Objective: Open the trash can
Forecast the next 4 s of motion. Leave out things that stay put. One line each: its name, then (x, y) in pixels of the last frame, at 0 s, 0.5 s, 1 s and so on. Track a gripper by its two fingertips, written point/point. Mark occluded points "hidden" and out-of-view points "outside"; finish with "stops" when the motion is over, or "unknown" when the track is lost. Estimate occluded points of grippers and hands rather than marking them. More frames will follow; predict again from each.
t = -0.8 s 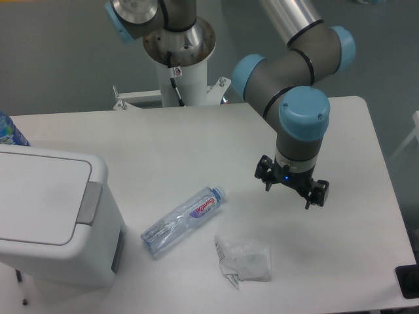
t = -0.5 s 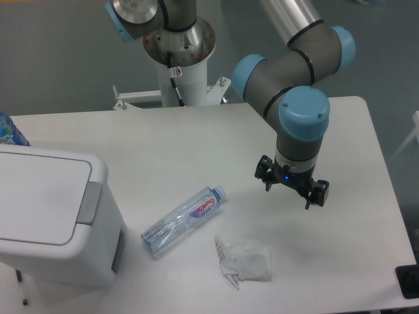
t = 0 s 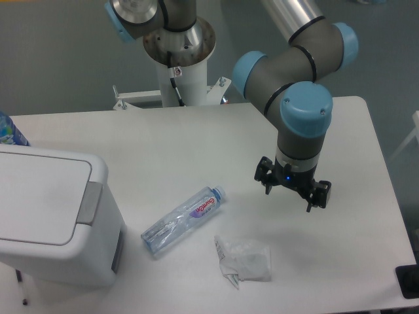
gripper: (310, 206)/(273, 189) (292, 215)/(249, 206) (244, 218)/(195, 215) (180, 213)/(125, 209) (146, 205)/(94, 197) (149, 218)/(98, 210) (149, 218)/(99, 211) (173, 217)/(120, 212) (267, 220)/(220, 217)

